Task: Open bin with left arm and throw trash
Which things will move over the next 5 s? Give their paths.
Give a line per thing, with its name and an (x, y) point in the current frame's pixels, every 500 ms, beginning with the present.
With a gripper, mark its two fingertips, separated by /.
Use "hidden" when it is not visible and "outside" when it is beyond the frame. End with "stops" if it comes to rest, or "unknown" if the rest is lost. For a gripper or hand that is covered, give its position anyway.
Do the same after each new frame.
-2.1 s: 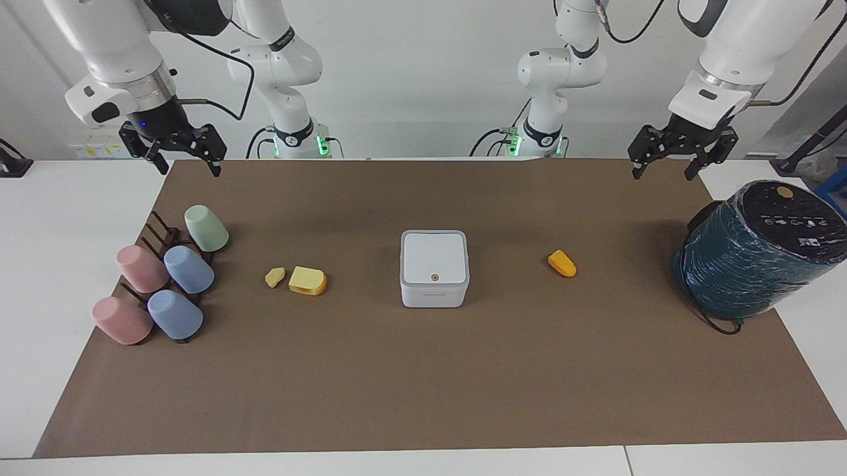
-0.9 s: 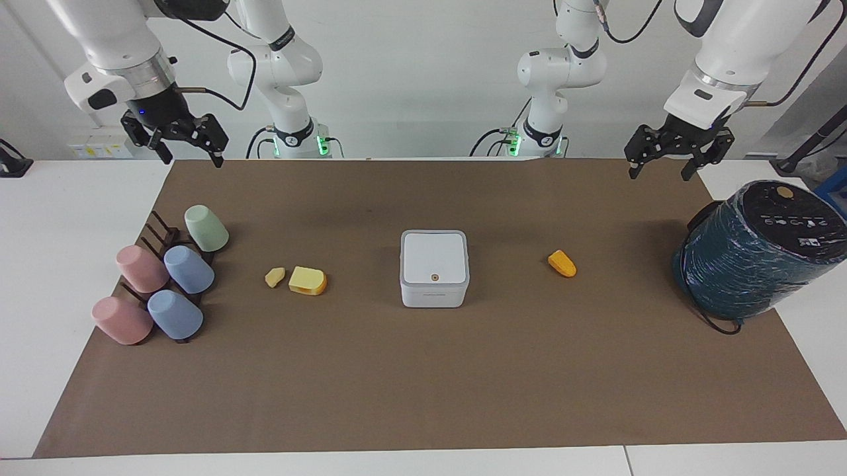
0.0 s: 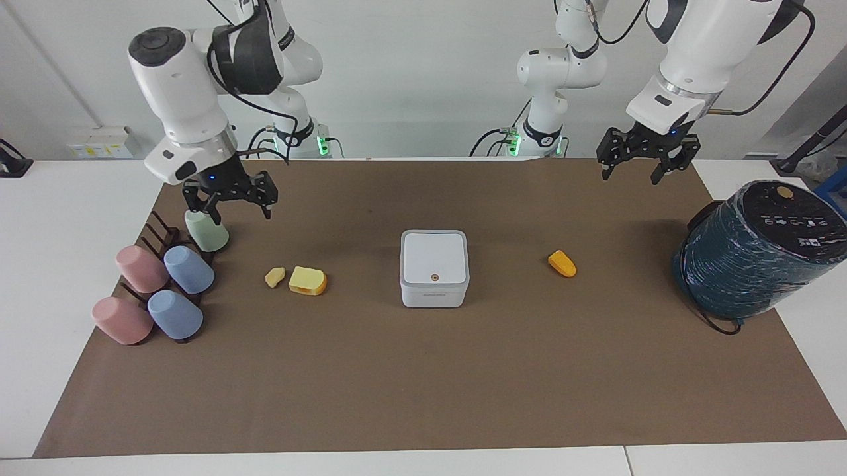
large yellow sponge piece: (307, 280) (307, 280) (307, 280) (307, 280) (307, 281) (307, 282) (308, 273) (314, 250) (317, 247) (358, 248) (411, 253)
robot's left gripper: (604, 177)/(646, 181) (575, 187)/(576, 187) (508, 213)/(508, 213) (463, 247)/(464, 247) (442, 269)/(443, 269) (434, 278)/(435, 278) (434, 278)/(435, 278) (435, 278)/(435, 278) (483, 263)/(484, 263) (545, 271)/(552, 269) (562, 273)/(597, 265)
robot's right gripper: (247, 249)/(290, 238) (288, 287)/(324, 271) (292, 283)/(329, 278) (291, 282)/(327, 277) (302, 284)/(319, 282) (307, 284)/(311, 283) (304, 274)/(308, 274) (312, 246)/(316, 246) (319, 242)/(323, 242) (399, 246)/(402, 246) (428, 258)/(434, 258)

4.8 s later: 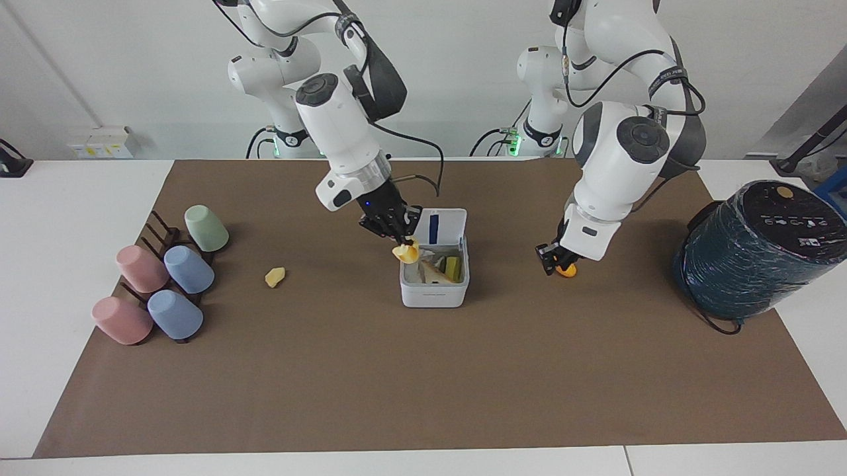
large yellow sponge piece: (406, 251) (417, 256) stops
small pale yellow scrap: (275, 276) (275, 276) (275, 276) (275, 276) (275, 276) (275, 276) (275, 276) (272, 278) (264, 277) (273, 269) (369, 249)
orange scrap: (561, 263) (561, 263) (561, 263) (561, 263) (561, 265) (559, 268) (554, 268) (519, 267) (442, 258) (433, 272) (420, 275)
robot's left gripper: (558, 275)/(583, 269) (557, 268)/(591, 261) (548, 267)/(580, 260) (550, 267)/(577, 259) (547, 267)/(568, 260) (551, 267)/(563, 263) (532, 268)/(546, 264) (462, 262)/(475, 256) (429, 259)/(443, 253) (426, 257)/(458, 244) (504, 239)/(541, 227)
robot's right gripper: (422, 256)/(426, 256) (419, 258)/(441, 258) (411, 255)/(449, 254) (348, 266)/(388, 266) (253, 285)/(293, 282) (254, 282)/(291, 277) (259, 280)/(285, 276) (273, 280)/(277, 279) (265, 275)/(268, 275) (297, 256)/(300, 256) (376, 247)/(379, 247)

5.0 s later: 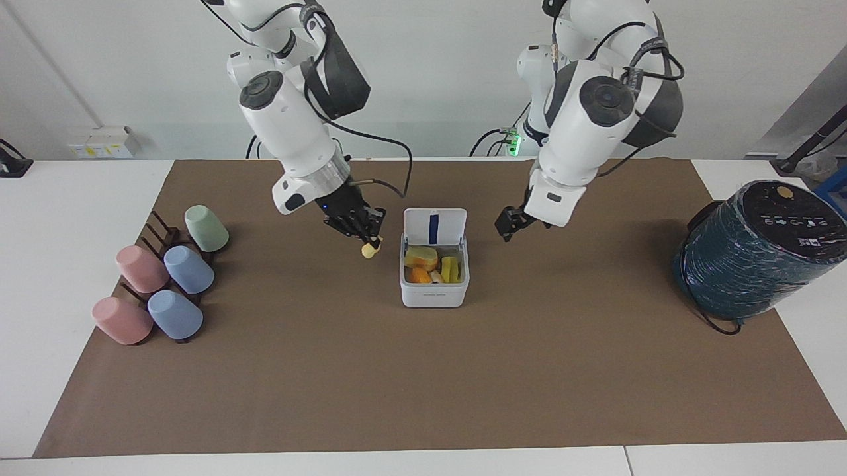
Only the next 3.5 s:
small pale yellow scrap: (369, 249) (420, 254) (425, 261) (436, 271) stops
robot's left gripper: (504, 239)/(541, 227) (591, 225)/(635, 219) (600, 199)/(645, 194) (602, 201)/(645, 197) (609, 201)/(653, 196) (610, 199)/(654, 194) (628, 193)/(673, 188) (631, 196)/(677, 192)
robot's right gripper: (376, 247)/(379, 247) (423, 252)/(427, 253) (422, 257)/(435, 258) (398, 256)/(434, 260) (297, 251)/(342, 252) (204, 203)/(252, 206) (169, 162)/(218, 165) (174, 162)/(223, 164)

